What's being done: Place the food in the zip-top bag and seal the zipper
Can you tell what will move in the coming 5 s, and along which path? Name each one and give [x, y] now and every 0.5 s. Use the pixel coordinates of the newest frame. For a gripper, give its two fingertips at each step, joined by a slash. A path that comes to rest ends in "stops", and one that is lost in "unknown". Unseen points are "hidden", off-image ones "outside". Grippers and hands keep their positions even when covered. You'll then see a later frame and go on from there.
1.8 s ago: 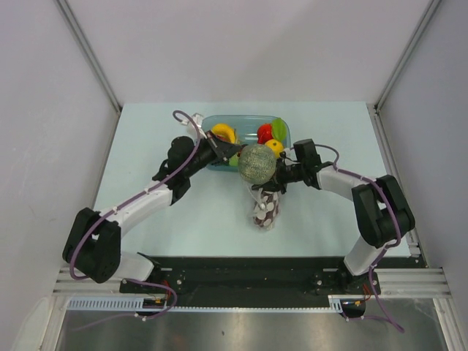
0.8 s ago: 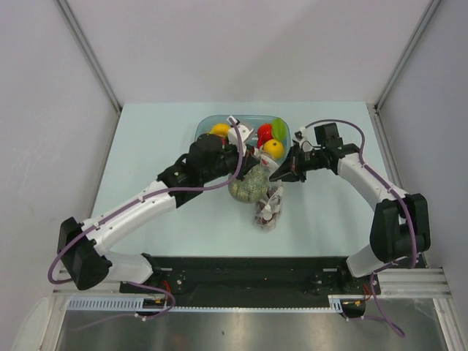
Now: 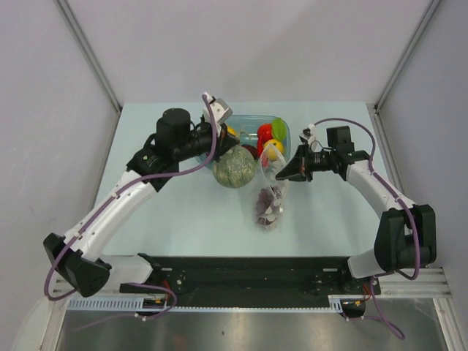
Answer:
green netted melon: [234, 167] [245, 152] [254, 148] [263, 148] [267, 149] stops
clear zip-top bag with white dots: [270, 187] [270, 187] [268, 187] [265, 188] [266, 189] [269, 189] [268, 192] [269, 193] [269, 193] [275, 191] [314, 189]
purple grape bunch: [268, 206] [268, 206] [268, 207] [267, 208] [267, 209] [267, 208] [266, 211] [268, 212] [269, 212] [272, 207] [306, 202]
yellow-orange round fruit: [273, 149] [273, 149] hidden hidden hidden [273, 140] [273, 140] [273, 140] [273, 140] [273, 140] hidden
green star fruit: [279, 129] [279, 129] [278, 129] [277, 128] [270, 124] [266, 121] stops
red tomato: [265, 132] [265, 132] [265, 132] [263, 131] [257, 132] [252, 133] hidden [252, 133] stops
robot's left gripper: [239, 140]/[239, 140] [255, 123]/[255, 123] [235, 130]/[248, 140] [225, 140]/[241, 149] [238, 185]/[249, 189] [228, 179]/[239, 182] [262, 174]/[273, 179] [249, 176]/[263, 183] [247, 176]/[261, 184] [244, 180]/[244, 180] [272, 174]/[279, 181]
robot's right gripper: [276, 177]/[276, 177] [276, 177]/[276, 177] [278, 177]/[278, 177] [263, 181]/[263, 181] [258, 183]/[258, 183] [276, 183]/[276, 183] [271, 185]/[271, 185] [272, 186]/[272, 186] [270, 185]/[270, 185] [299, 176]/[299, 176] [332, 182]/[332, 182]

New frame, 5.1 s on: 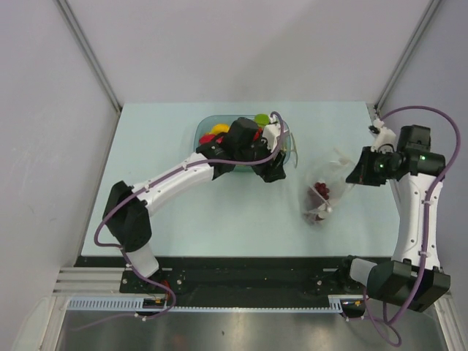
green netted melon: [269, 149] [269, 149] [269, 149] [269, 149] [268, 146] [264, 136] [255, 129] [243, 124] [238, 119] [231, 127] [232, 142]
clear zip-top bag with white dots: [326, 189] [343, 189] [344, 189] [344, 190] [336, 189] [312, 186] [283, 186] [260, 189] [252, 189] [253, 189] [260, 189]
purple grape bunch: [317, 201] [339, 205] [339, 205] [339, 205] [333, 205] [315, 204] [283, 204] [255, 205] stops
green star fruit: [266, 121] [266, 121] [266, 121] [266, 121] [266, 121] hidden hidden hidden hidden hidden [268, 132]
robot's left gripper: [274, 163]/[284, 176] [292, 138]/[292, 160] [307, 159]/[296, 174] [304, 151]/[301, 153] [309, 145]/[309, 145] [294, 117]/[294, 117] [254, 84]/[254, 84] [252, 82]/[252, 82] [240, 70]/[240, 70] [209, 89]/[209, 89] [231, 91]/[231, 91]
robot's right gripper: [347, 180]/[347, 180] [353, 181]/[353, 181] [353, 180]/[353, 180] [353, 180]/[353, 180] [352, 179]/[352, 179] [333, 173]/[333, 173] [288, 172]/[288, 172] [280, 183]/[280, 183] [255, 172]/[255, 172] [248, 184]/[248, 184] [263, 175]/[264, 175]

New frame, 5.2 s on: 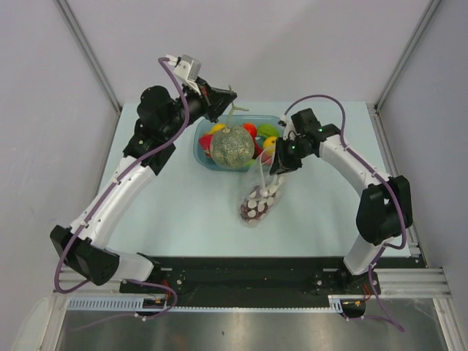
green netted melon: [232, 147] [241, 149] [271, 170] [285, 194] [292, 208] [273, 189] [264, 185] [270, 195] [276, 209] [283, 209] [285, 209]
clear zip-top bag with white dots: [262, 189] [263, 190] [262, 193] [261, 194] [261, 194] [262, 194] [265, 198] [269, 203] [274, 209] stops
robot's left gripper: [236, 93]/[236, 93] [240, 92]/[240, 92] [281, 119]/[281, 119] [303, 157]/[303, 157] [305, 163]/[305, 163] [275, 136]/[275, 136] [274, 137]/[274, 137] [301, 154]/[301, 154] [298, 170]/[298, 170] [255, 169]/[271, 185] [254, 205]/[264, 215]
robot's right gripper: [271, 173]/[274, 173] [274, 167]/[274, 167] [274, 172]/[274, 172] [275, 184]/[275, 184] [275, 181]/[275, 181] [280, 186]/[280, 186] [283, 187]/[283, 187] [294, 187]/[294, 187] [303, 200]/[303, 200] [302, 206]/[302, 206] [304, 208]/[304, 208]

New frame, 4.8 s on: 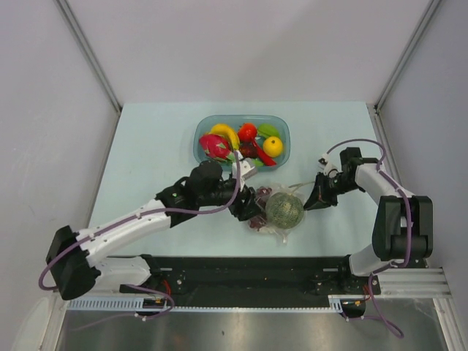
green netted melon: [284, 210] [286, 209] [293, 209] [296, 209] [296, 209] [297, 207] [297, 207] [296, 207] [297, 209] [300, 210] [300, 211]
robot's left gripper: [256, 197]/[264, 210] [268, 200]/[275, 207] [277, 202]/[280, 205] [271, 213]/[274, 216] [276, 214]/[281, 218] [279, 216]/[281, 218] [278, 213]/[278, 213] [274, 207]/[276, 208] [274, 202]/[281, 207] [274, 204]/[280, 208] [280, 208]/[280, 208]

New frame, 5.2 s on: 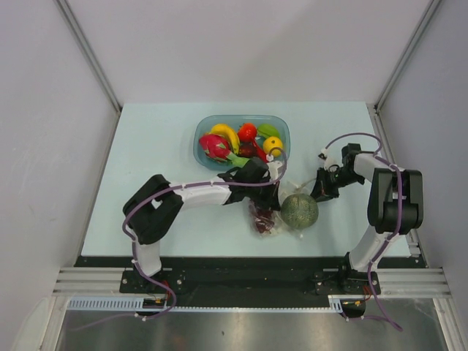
green netted melon: [299, 211] [296, 198] [289, 184] [280, 182] [282, 187] [282, 197] [285, 195] [284, 195] [278, 197] [271, 198] [269, 199]
clear zip-top bag with white dots: [280, 209] [278, 204] [282, 193] [278, 191] [283, 195] [286, 197] [287, 196] [286, 197] [279, 196] [272, 196] [270, 197]
purple grape bunch: [263, 216] [261, 215] [270, 211] [279, 211] [294, 210] [299, 211] [301, 211] [299, 211] [286, 214] [273, 217] [267, 219]
robot's left gripper: [280, 208]/[280, 208] [269, 203]/[269, 203] [269, 189]/[269, 189] [254, 190]/[254, 190] [238, 150]/[248, 162] [279, 133]/[283, 149] [257, 176]/[263, 195] [261, 182]/[261, 182] [260, 178]/[260, 178] [240, 170]/[247, 173] [275, 168]/[277, 180]
robot's right gripper: [308, 202]/[308, 202] [314, 193]/[314, 193] [310, 175]/[310, 175] [298, 173]/[298, 173] [296, 173]/[296, 173] [296, 173]/[296, 173] [303, 172]/[303, 172] [305, 175]/[305, 175] [297, 182]/[297, 182] [290, 190]/[290, 190] [291, 188]/[291, 188]

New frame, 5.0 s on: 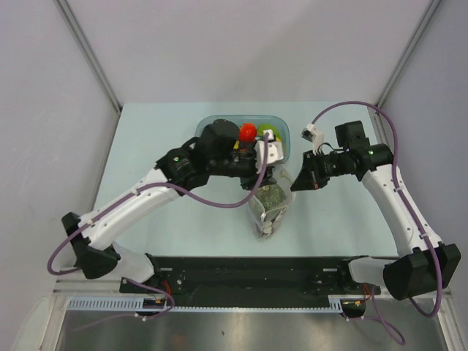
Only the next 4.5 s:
green netted melon: [268, 199] [273, 198] [278, 197] stops
clear zip-top bag with white dots: [270, 197] [276, 195] [283, 193] stops
dark red apple: hidden hidden hidden hidden [248, 150] [248, 150] [248, 150] [248, 150] hidden [262, 107]
robot's left gripper: [274, 168]/[276, 181] [281, 179]/[281, 179] [274, 132]/[286, 156] [242, 122]/[257, 138] [247, 143]/[259, 155] [250, 145]/[254, 150] [249, 115]/[260, 126] [245, 133]/[259, 147] [246, 150]/[254, 160] [251, 118]/[262, 128]
robot's right gripper: [291, 188]/[291, 188] [297, 184]/[297, 184] [310, 183]/[310, 183] [312, 186]/[312, 186] [312, 184]/[312, 184] [311, 182]/[311, 182] [308, 184]/[308, 184] [308, 184]/[308, 184] [309, 184]/[309, 184] [305, 185]/[305, 185]

